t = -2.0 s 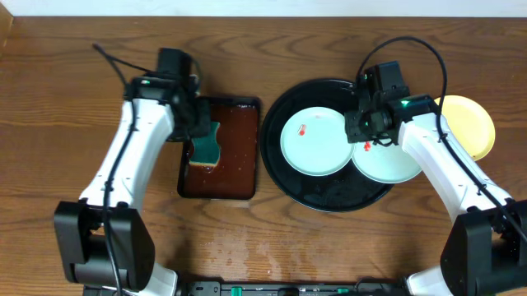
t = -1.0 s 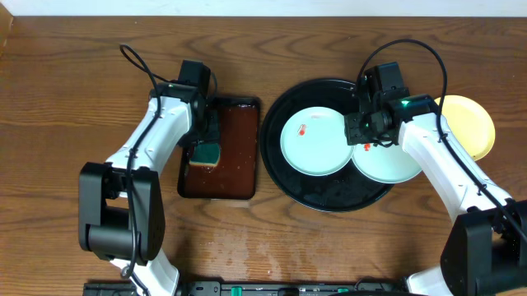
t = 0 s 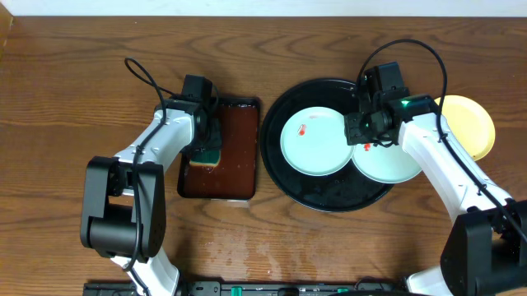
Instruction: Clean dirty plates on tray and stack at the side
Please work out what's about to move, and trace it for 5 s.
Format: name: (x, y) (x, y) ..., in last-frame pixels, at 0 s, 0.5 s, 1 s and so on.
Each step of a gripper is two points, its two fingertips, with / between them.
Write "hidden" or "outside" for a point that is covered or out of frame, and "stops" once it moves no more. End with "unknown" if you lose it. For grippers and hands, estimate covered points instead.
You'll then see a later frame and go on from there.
green and yellow sponge: (205, 144) (206, 144) (205, 141) (204, 136) (205, 137) (206, 139) (208, 140) (212, 140) (215, 140) (219, 138) (219, 136)
pale green plate: (317, 141) (317, 141) (317, 141) (317, 141) (317, 141) (316, 140) (315, 138) (313, 140) (312, 147) (309, 147) (307, 148)
robot's left gripper: (197, 137)/(211, 135) (202, 137)/(208, 136) (203, 128)/(206, 128) (202, 124)/(205, 123) (202, 124)/(205, 123) (202, 124)/(205, 123) (201, 129)/(203, 128) (213, 128)/(215, 128) (214, 128)/(216, 128) (220, 127)/(222, 127) (218, 124)/(221, 124)
robot's right gripper: (347, 132)/(367, 130) (345, 132)/(368, 130) (347, 135)/(368, 134) (348, 144)/(363, 144) (353, 144)/(361, 145) (356, 145)/(356, 145) (352, 136)/(352, 136) (348, 130)/(348, 130) (347, 138)/(347, 138) (344, 137)/(344, 137) (341, 141)/(341, 141)

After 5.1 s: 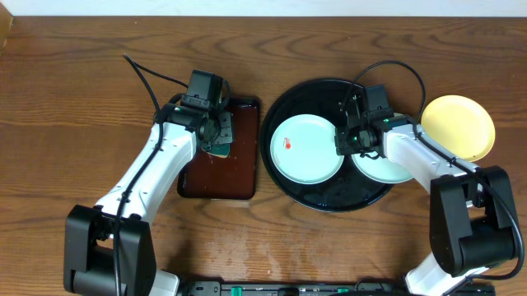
green and yellow sponge: (218, 136) (213, 128) (207, 121) (252, 119) (287, 124) (293, 136) (292, 140) (288, 132) (285, 123) (261, 115) (288, 119)
robot's left gripper: (217, 124)/(220, 124) (215, 122)/(217, 122) (209, 108)/(212, 108) (246, 107)/(249, 107) (291, 117)/(293, 118) (290, 127)/(292, 127) (286, 132)/(288, 132) (294, 136)/(297, 136) (304, 136)/(306, 136) (254, 105)/(256, 105) (292, 109)/(294, 109)

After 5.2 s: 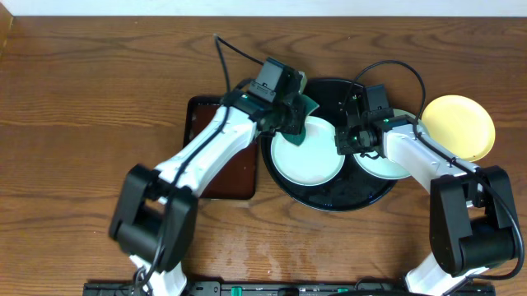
green and yellow sponge: (299, 120) (282, 126) (265, 132) (243, 140) (224, 140) (216, 136) (212, 135) (213, 135) (215, 132) stops
pale green plate: (308, 150) (308, 151) (307, 152) (307, 152) (306, 152) (305, 152) (304, 152) (304, 153) (305, 154) (312, 137) (325, 122)
robot's left gripper: (299, 115)/(301, 116) (297, 125)/(299, 125) (294, 126)/(296, 127) (243, 131)/(245, 132) (228, 127)/(231, 128) (211, 119)/(213, 119) (214, 120)/(217, 120) (215, 122)/(217, 122) (216, 120)/(218, 120) stops
robot's right gripper: (341, 141)/(342, 141) (341, 141)/(342, 141) (341, 141)/(341, 141) (337, 146)/(346, 145) (342, 157)/(344, 157) (342, 158)/(343, 158) (338, 154)/(345, 154) (338, 157)/(343, 157) (340, 157)/(340, 157) (349, 131)/(349, 131) (359, 113)/(359, 113)

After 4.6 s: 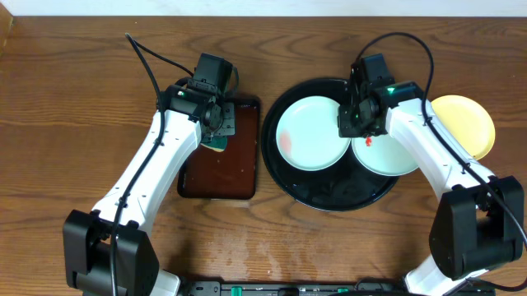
pale green plate: (314, 133) (328, 119) (322, 106) (316, 97) (310, 100) (373, 94) (466, 89) (473, 120) (459, 127) stops
robot's right gripper: (350, 127)/(350, 127) (364, 110)/(364, 110) (358, 96)/(358, 96) (336, 92)/(336, 92) (327, 94)/(327, 94) (393, 86)/(393, 86) (525, 115)/(525, 115) (504, 150)/(504, 150) (477, 136)/(488, 148) (436, 135)/(445, 139) (428, 144)/(438, 147)

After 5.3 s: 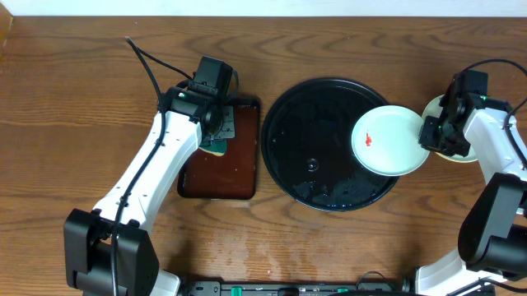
green and yellow sponge: (214, 133) (214, 134) (214, 134) (214, 135) (214, 135) (214, 135) (214, 135) (215, 133) (220, 130) (243, 120) (293, 119)
pale green plate: (391, 141) (387, 138) (369, 137) (351, 136) (336, 135) (336, 135) (337, 135) (335, 137) (329, 141) stops
robot's left gripper: (216, 121)/(218, 121) (216, 121)/(218, 121) (216, 122)/(218, 121) (216, 122)/(218, 121) (216, 122)/(218, 121) (216, 121)/(218, 121) (216, 121)/(218, 121) (216, 120)/(218, 120) (218, 122)/(220, 122) (242, 106)/(244, 106) (306, 105)/(308, 105)
robot's right gripper: (430, 145)/(435, 147) (425, 148)/(425, 148) (392, 135)/(392, 135) (370, 142)/(372, 143) (365, 129)/(374, 131) (372, 131)/(378, 132) (373, 138)/(375, 138) (369, 140)/(369, 140) (364, 142)/(364, 142) stops

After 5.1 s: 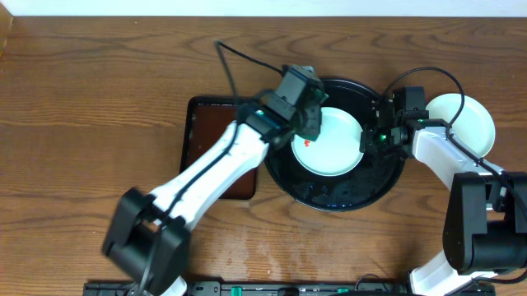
green and yellow sponge: (303, 119) (310, 132) (311, 135) (317, 133) (333, 120) (280, 124) (232, 133) (217, 139) (208, 143) stops
pale green plate: (328, 141) (328, 141) (328, 141) (328, 141) (328, 141) (328, 141) (328, 141) (328, 141) (329, 141) (333, 136) (343, 123)
robot's left gripper: (312, 110)/(314, 111) (309, 122)/(310, 122) (306, 126)/(308, 126) (317, 124)/(319, 124) (340, 127)/(341, 128) (273, 117)/(275, 118) (206, 120)/(208, 119) (207, 129)/(208, 129) stops
robot's right gripper: (362, 142)/(362, 142) (362, 142)/(362, 142) (362, 142)/(362, 142) (363, 142)/(363, 142) (364, 142)/(364, 142) (362, 142)/(362, 142) (362, 141)/(362, 141) (362, 141)/(364, 142) (364, 142)/(364, 142) (371, 130)/(371, 130) (380, 114)/(380, 114)

